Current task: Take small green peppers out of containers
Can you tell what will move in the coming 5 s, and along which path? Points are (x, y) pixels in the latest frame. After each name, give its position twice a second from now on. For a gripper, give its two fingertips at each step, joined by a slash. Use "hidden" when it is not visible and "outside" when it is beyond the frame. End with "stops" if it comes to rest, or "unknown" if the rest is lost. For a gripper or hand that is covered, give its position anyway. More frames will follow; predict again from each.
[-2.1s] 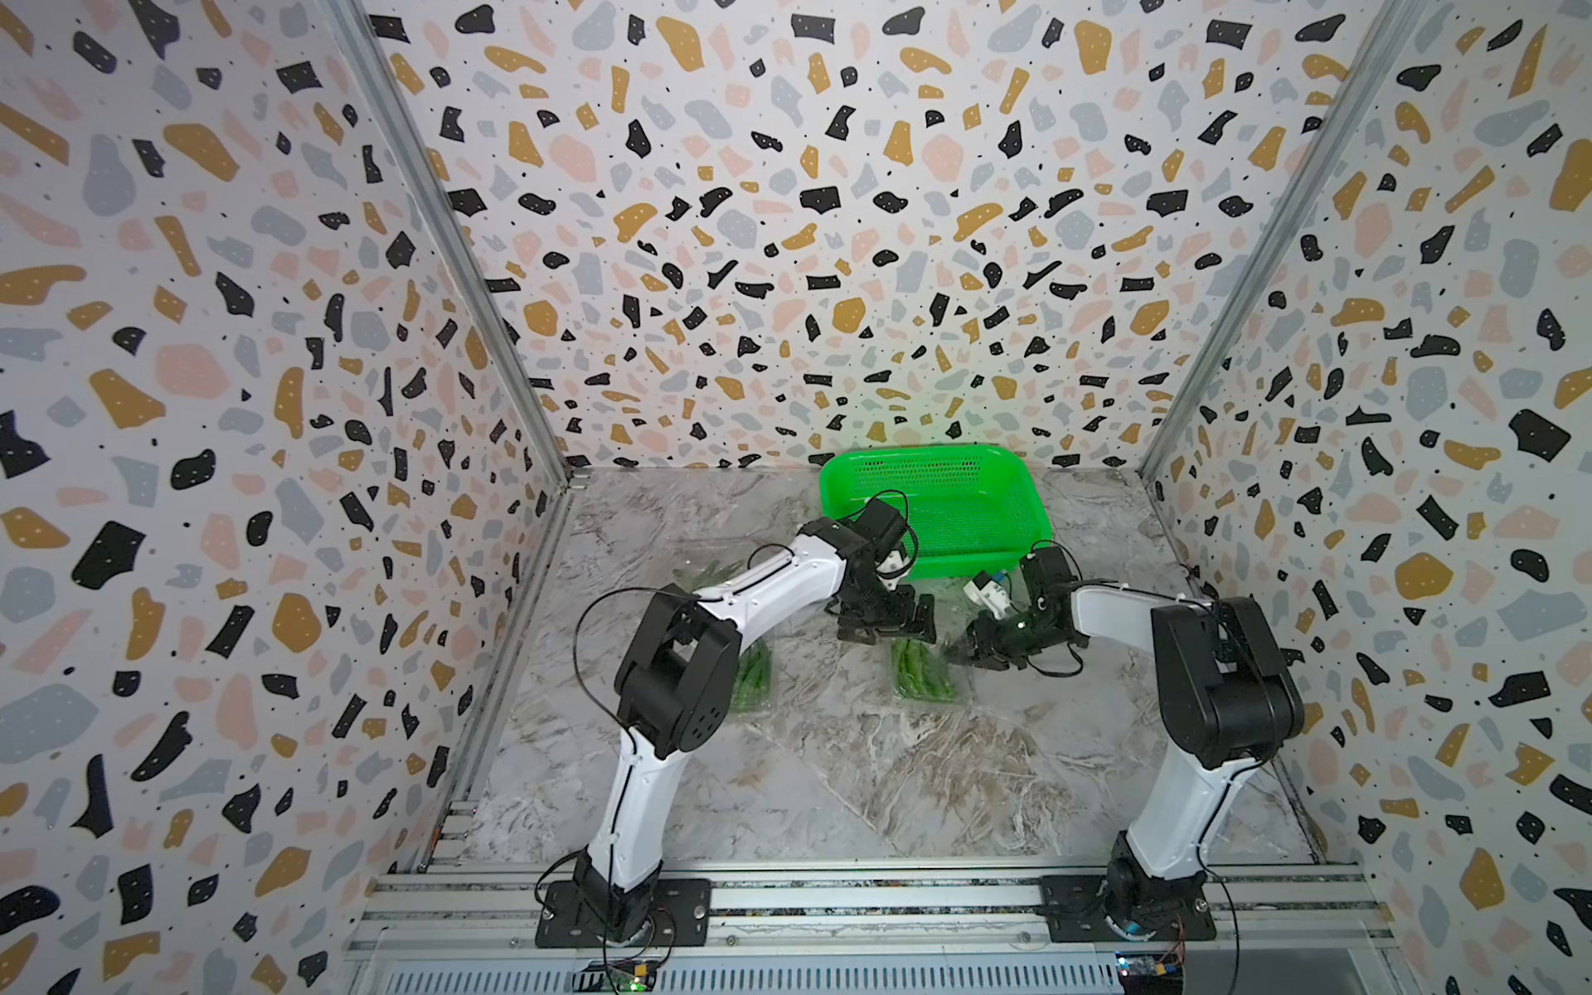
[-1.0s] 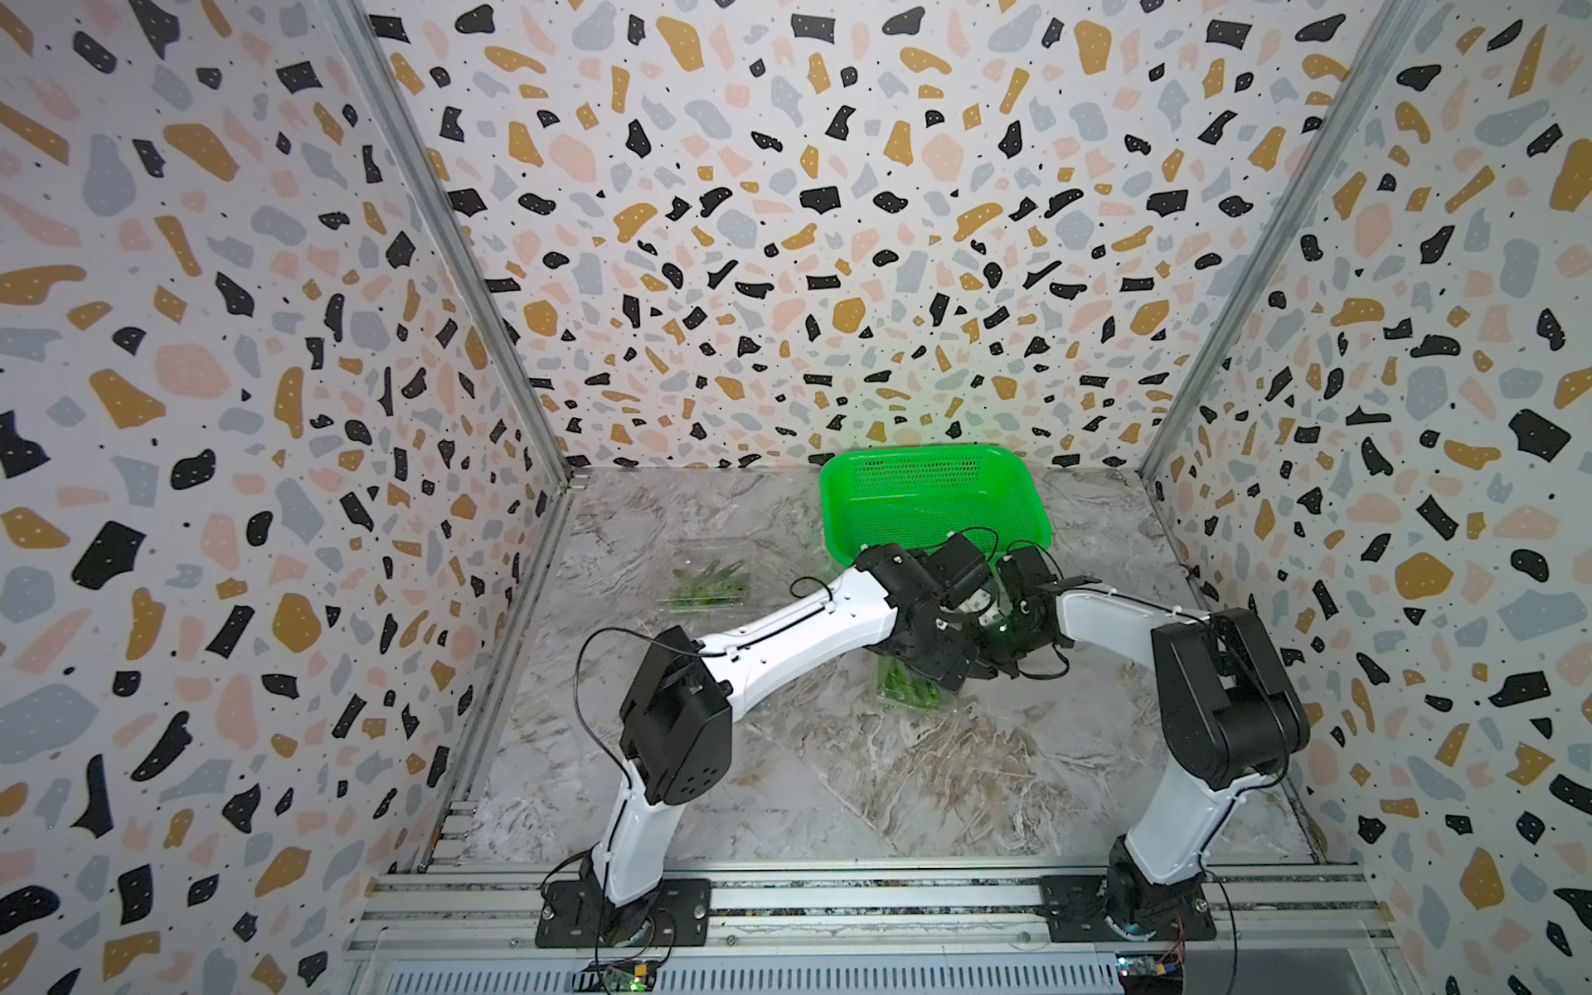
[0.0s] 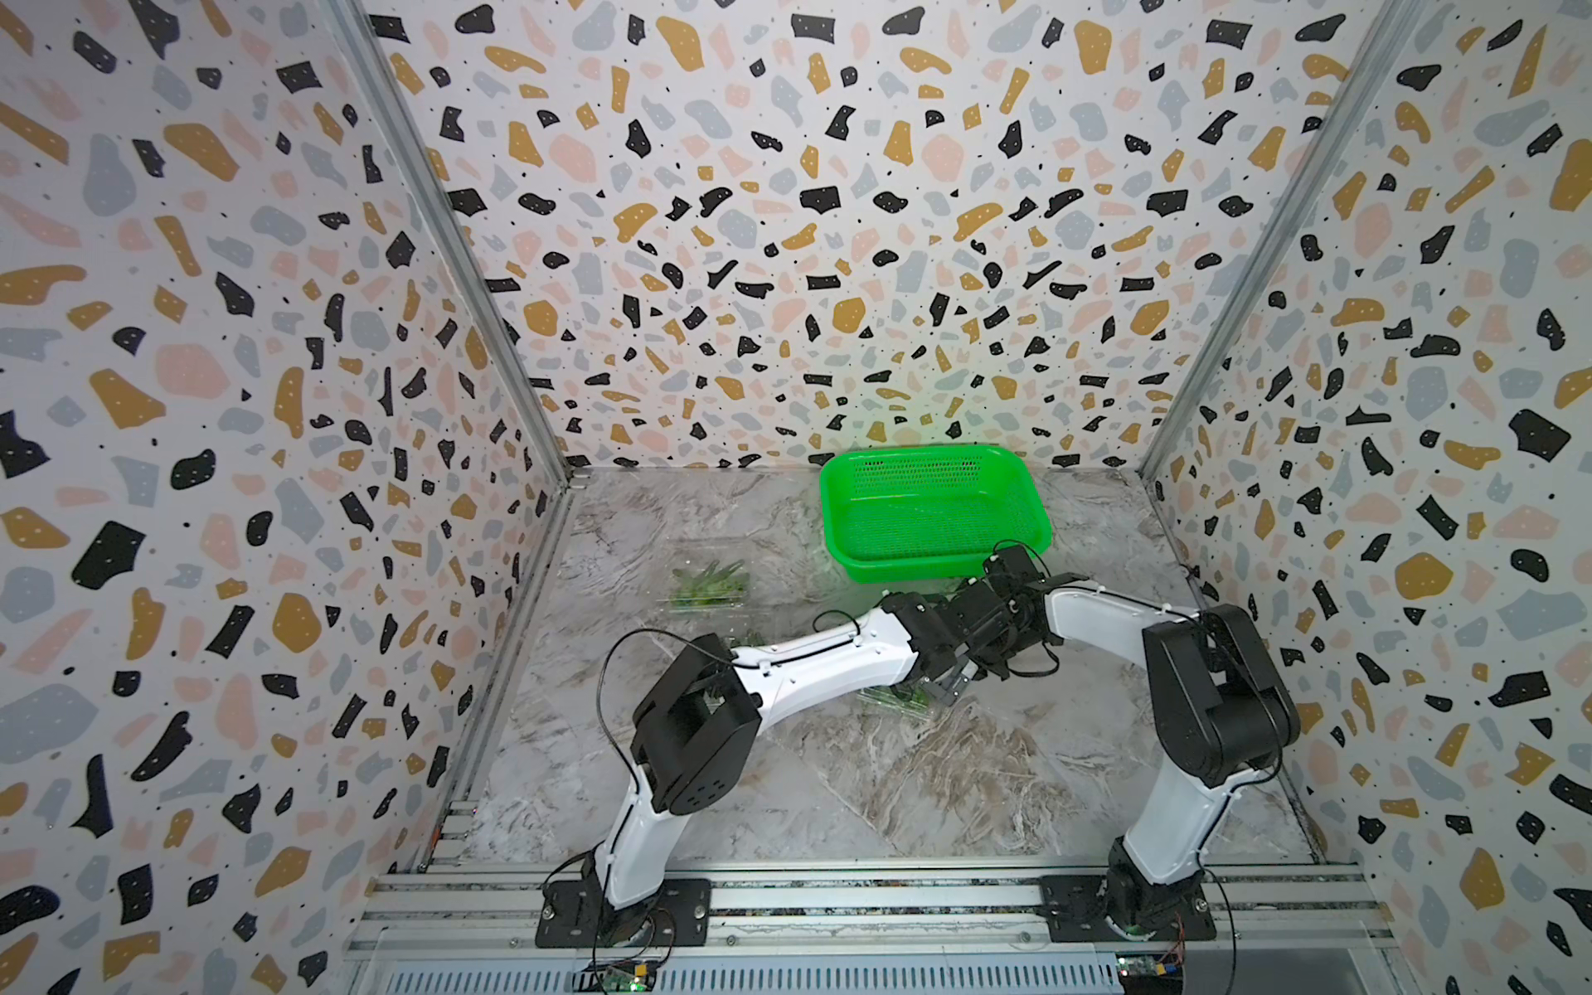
bunch of small green peppers: (905, 684) (908, 677) (920, 682) (929, 688) (930, 689) (933, 659) (948, 582) (961, 521) (957, 535) stops
bunch of small green peppers: (913, 689) (915, 682) (929, 691) (939, 700) stops
left gripper: (948, 701)/(963, 687) (937, 681)/(952, 667) (883, 649)/(896, 636) (846, 632)/(856, 615) (839, 644)/(846, 624) (836, 651)/(843, 631) (838, 646)/(845, 626) (842, 643)/(849, 623) (845, 644)/(853, 624) (848, 644)/(856, 624) (841, 662)/(846, 642)
right gripper: (955, 659)/(960, 669) (948, 665)/(954, 675) (952, 668)/(961, 678) (931, 673)/(947, 681) (917, 686)/(934, 693) (929, 653)/(941, 660) (946, 570)/(957, 577) (957, 510)/(970, 518) (942, 576)/(961, 586) (925, 662)/(945, 672) (928, 694)/(943, 701)

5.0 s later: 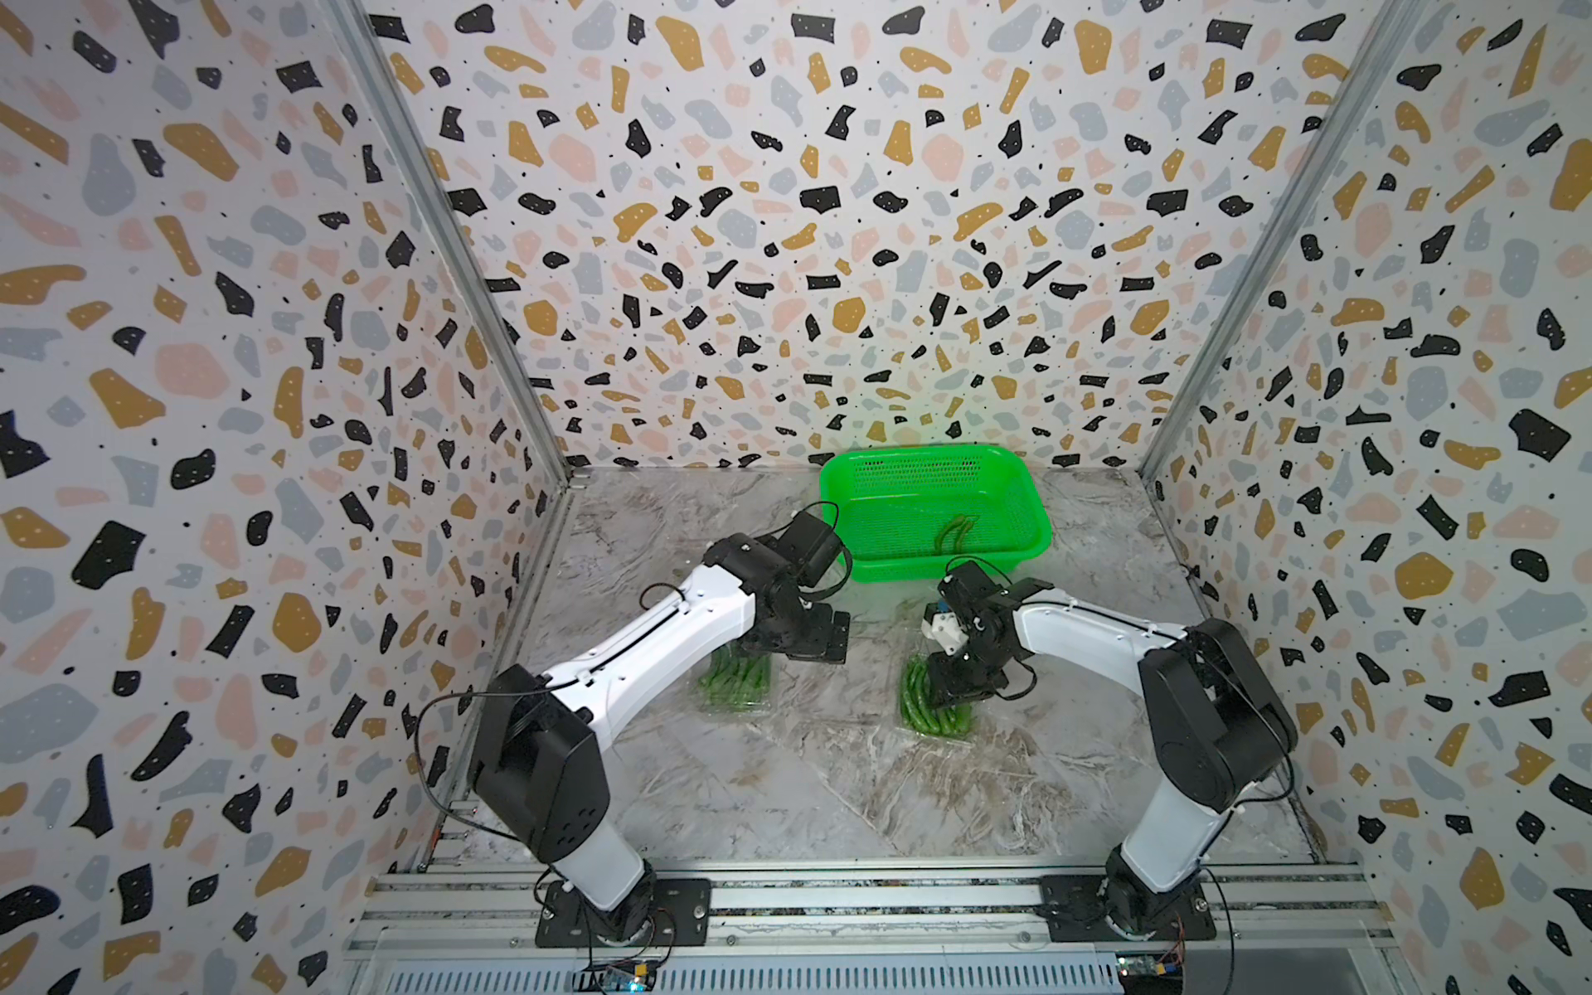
bunch of small green peppers: (933, 696) (935, 689) (935, 683) (943, 647) (953, 605) (963, 562) (957, 544) (953, 530) stops
right gripper: (928, 694)/(943, 701) (935, 674)/(945, 682) (925, 676)/(937, 684) (931, 648)/(944, 656) (942, 613)/(954, 622) (953, 577)/(965, 587) (943, 549)/(960, 561) (938, 524)/(957, 537) (944, 548)/(960, 562) (930, 702)/(950, 712) (930, 707)/(947, 715)

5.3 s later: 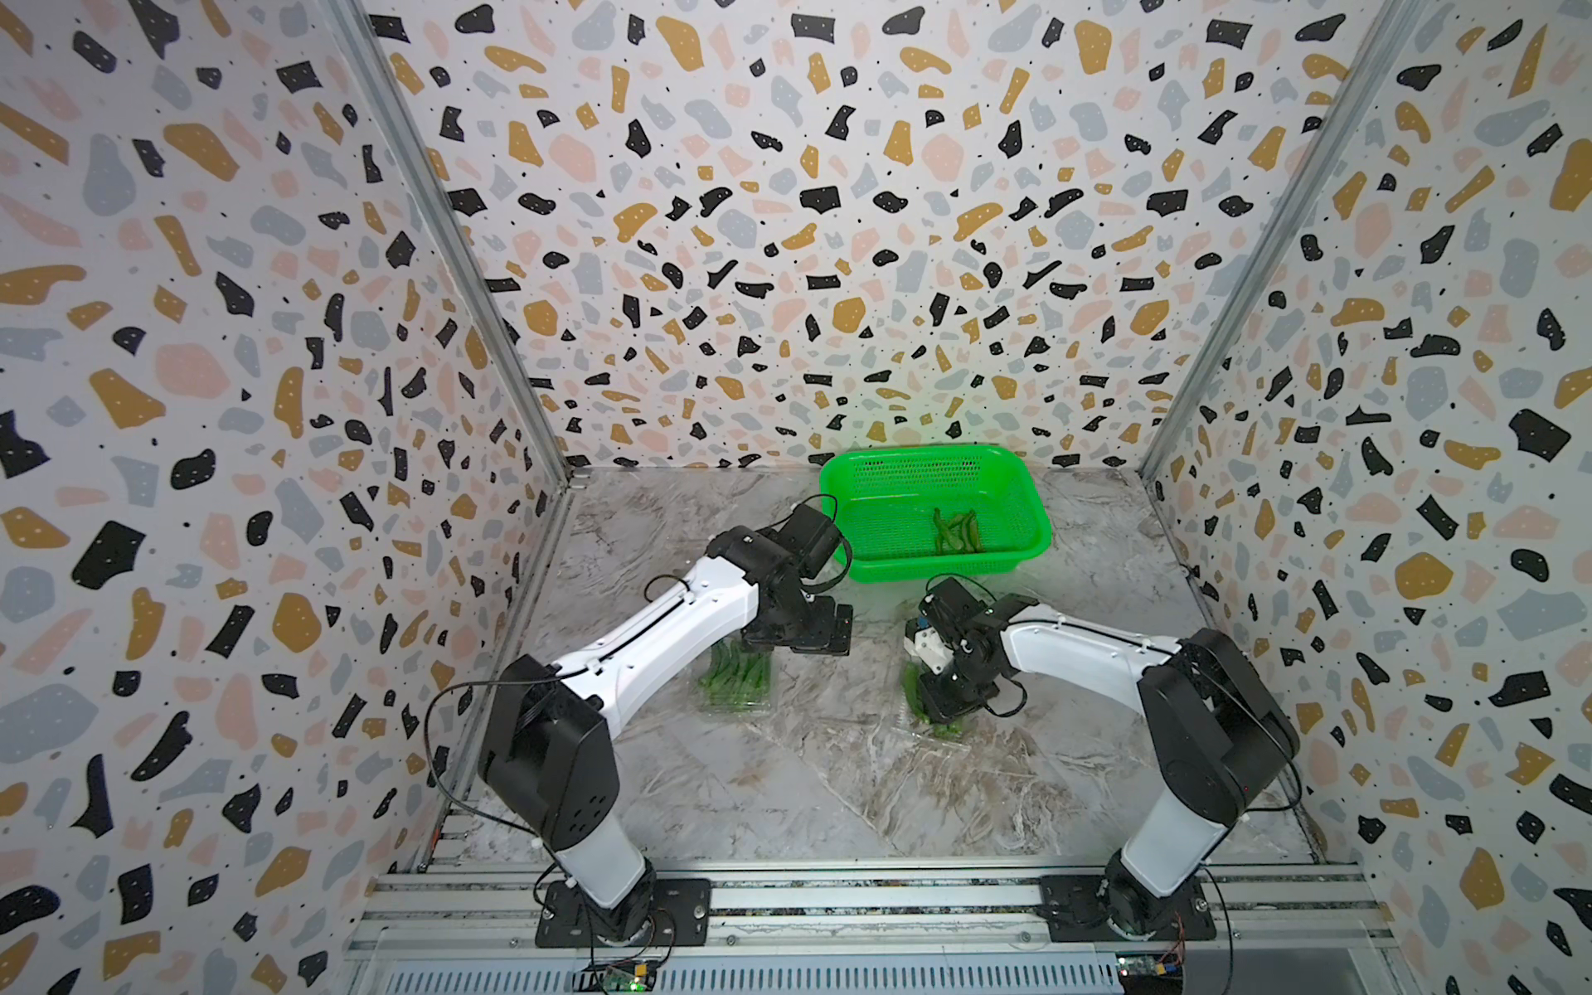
bunch of small green peppers: (943, 704) (943, 661) (954, 576) (945, 541) (957, 471) (952, 503) stops
pair of small green peppers: (925, 696) (925, 659) (930, 613) (922, 614) (920, 614) (920, 614) (920, 614) (920, 614) (925, 612) (946, 630) (1015, 551)
right gripper: (930, 709)/(945, 716) (937, 668)/(948, 677) (953, 586)/(963, 598) (943, 544)/(953, 555) (954, 480)/(962, 490) (946, 489)/(957, 499) (959, 458)/(971, 475) (949, 569)/(968, 582) (934, 622)/(954, 630) (942, 629)/(953, 636) (1012, 546)/(1020, 556)

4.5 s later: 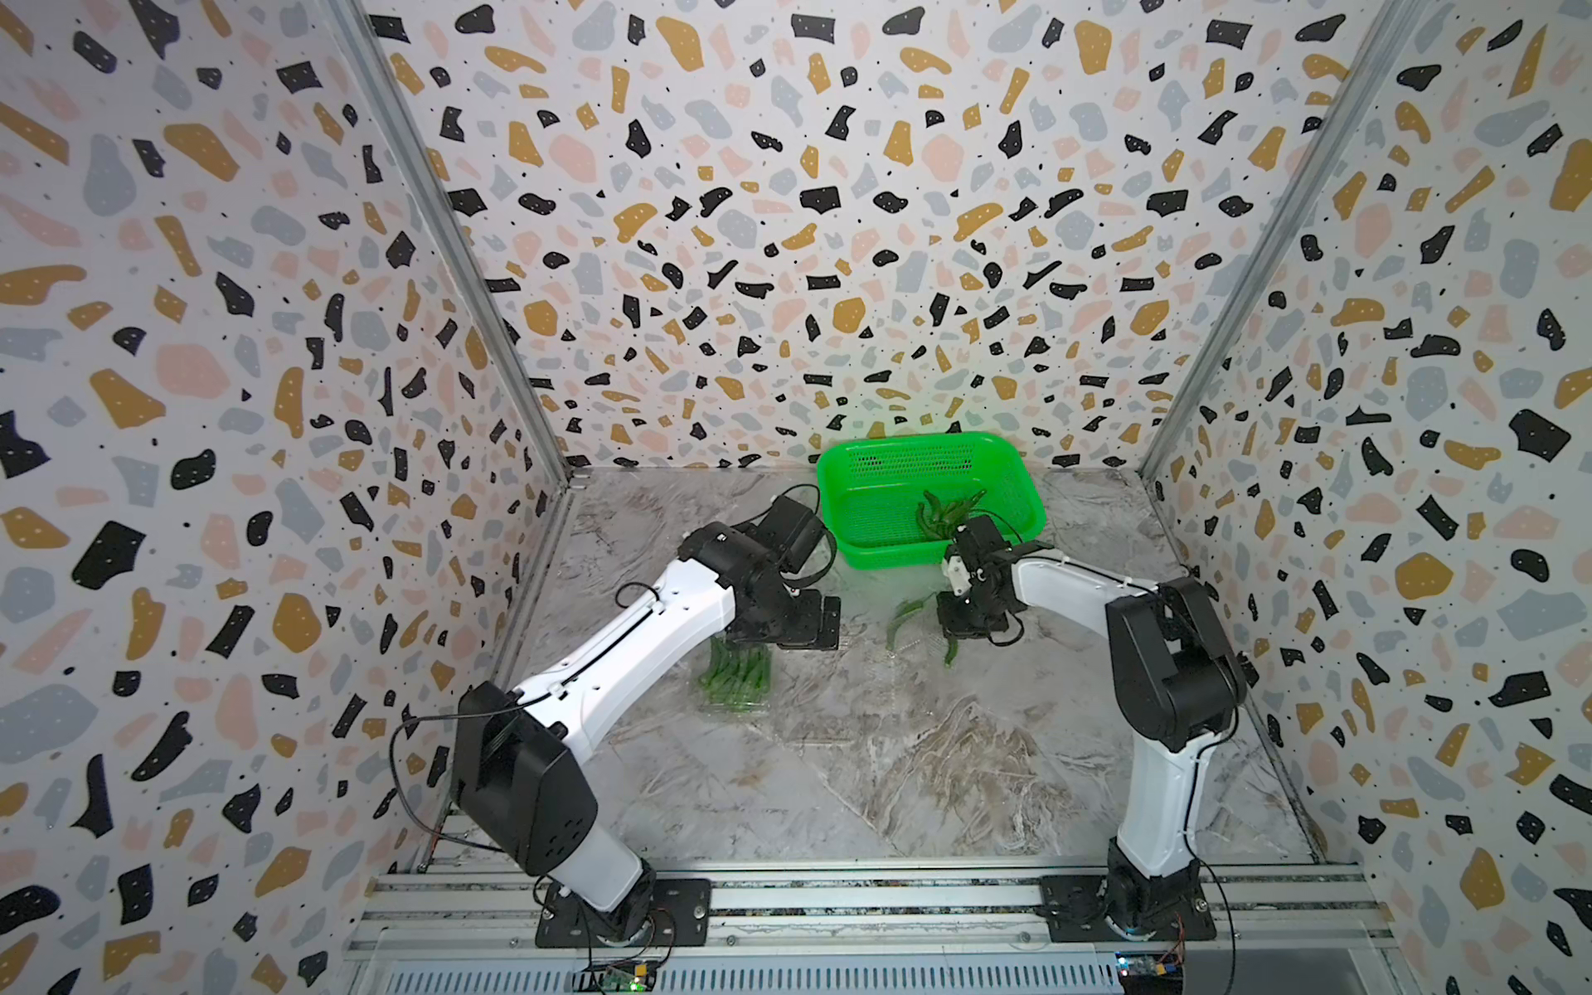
clear plastic clamshell container: (893, 696) (893, 696) (893, 696) (893, 696) (893, 696) (891, 706) (1057, 599) (1075, 667) stops
clear clamshell container of green peppers: (736, 674) (736, 674) (736, 674) (736, 674) (736, 674) (731, 674) (731, 674) (734, 673) (744, 670) (761, 667) (774, 669)
pair of small green peppers: (948, 632) (1020, 545) (987, 514) stops
left gripper: (833, 649)/(838, 629) (838, 644)/(841, 624) (840, 632)/(845, 612) (828, 622)/(831, 602) (812, 624)/(812, 604) (808, 624)/(808, 604) (813, 624)/(813, 604) (780, 633)/(788, 610) (739, 656)/(774, 624) (714, 677)/(771, 634) (731, 679)/(789, 632)
right gripper: (943, 629)/(953, 637) (1017, 540)/(1025, 550) (970, 507)/(981, 517) (950, 465)/(963, 480) (921, 619)/(942, 625) (973, 669)/(980, 677) (1132, 642)/(1139, 652) (1092, 640)/(1127, 667) (988, 633)/(1015, 652) (903, 629)/(923, 642) (878, 629)/(898, 639)

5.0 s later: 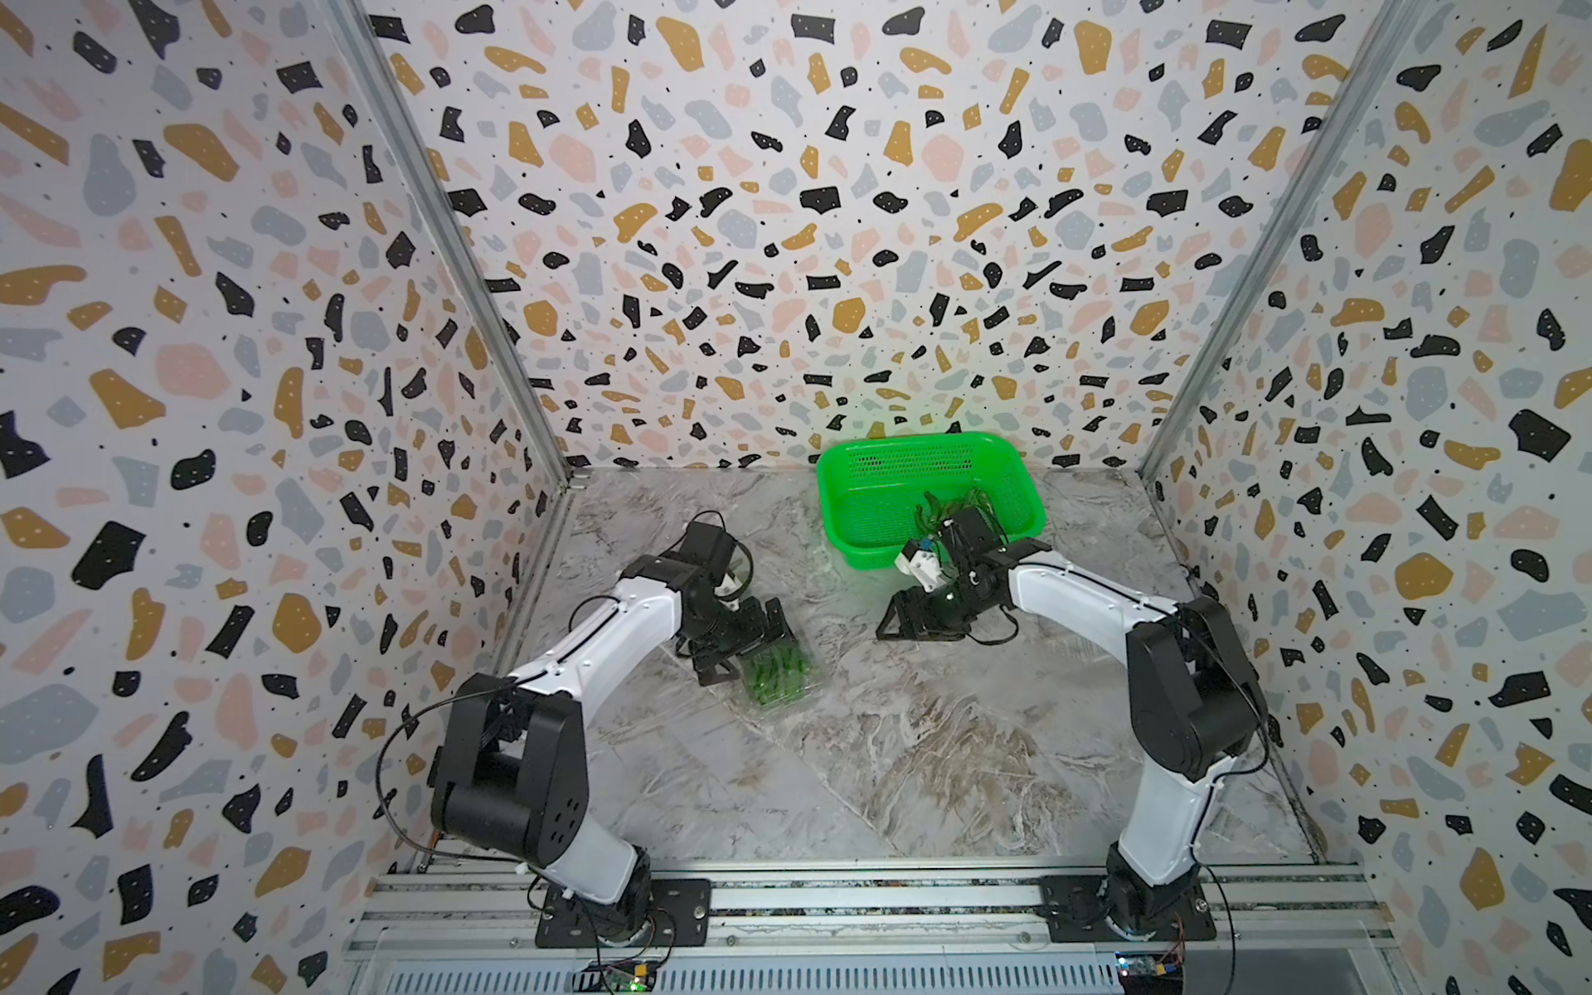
clear clamshell container of green peppers: (774, 669) (803, 669) (807, 667) (807, 667) (804, 664) (801, 659) (805, 659) (826, 669) (844, 677) stops
left gripper: (731, 679)/(789, 632) (786, 701)/(843, 662) (799, 687)/(843, 660) (789, 663)/(828, 641) (777, 653)/(818, 631) (782, 670)/(826, 649) (766, 632)/(800, 615) (790, 671)/(835, 644) (810, 701)/(865, 664) (807, 708)/(862, 668) (799, 660)/(850, 636)
right gripper: (878, 629)/(898, 639) (828, 619)/(848, 629) (850, 593)/(871, 601) (857, 623)/(882, 632) (850, 654)/(878, 664) (840, 632)/(867, 639) (857, 628)/(884, 638) (849, 622)/(877, 630) (845, 619)/(872, 627) (865, 592)/(891, 602) (916, 598)/(940, 609)

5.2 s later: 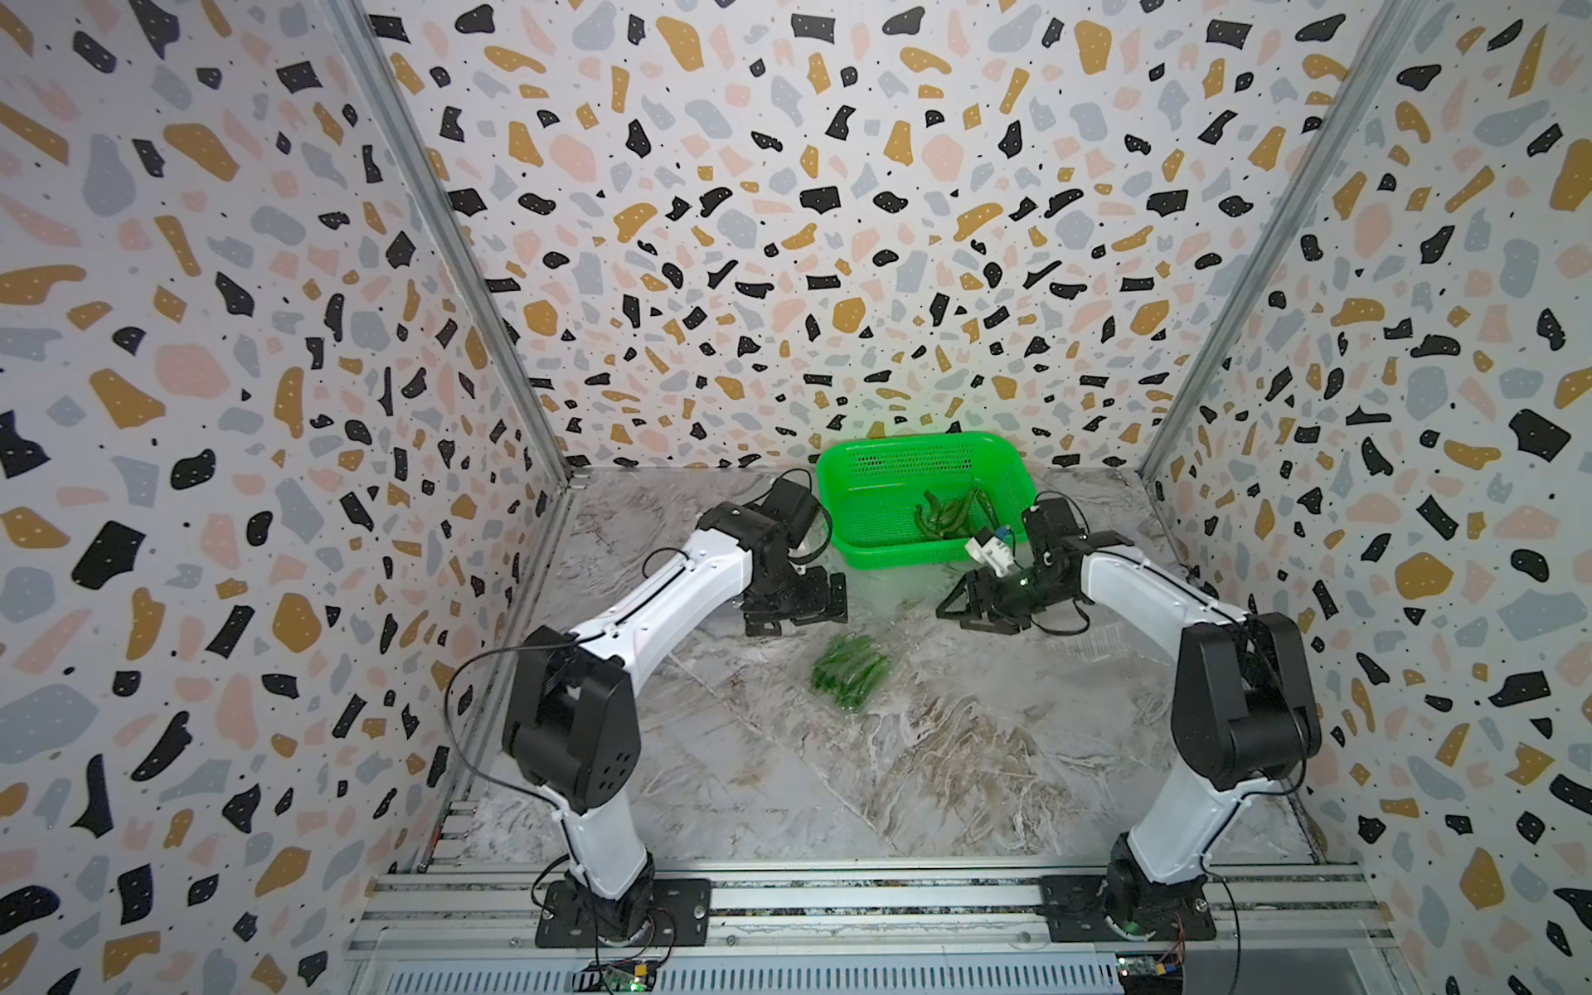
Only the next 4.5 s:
left gripper: (796, 629)/(846, 614) (805, 632)/(862, 617) (807, 637)/(867, 620) (810, 639)/(869, 621) (813, 640)/(873, 625) (813, 642)/(873, 627) stops
right gripper: (938, 612)/(963, 624) (905, 661)/(928, 673) (902, 665)/(925, 677) (901, 668)/(923, 679) (903, 670)/(926, 681) (908, 668)/(929, 680) (905, 663)/(925, 675) (899, 661)/(919, 673) (891, 659)/(911, 671) (884, 657)/(903, 669)

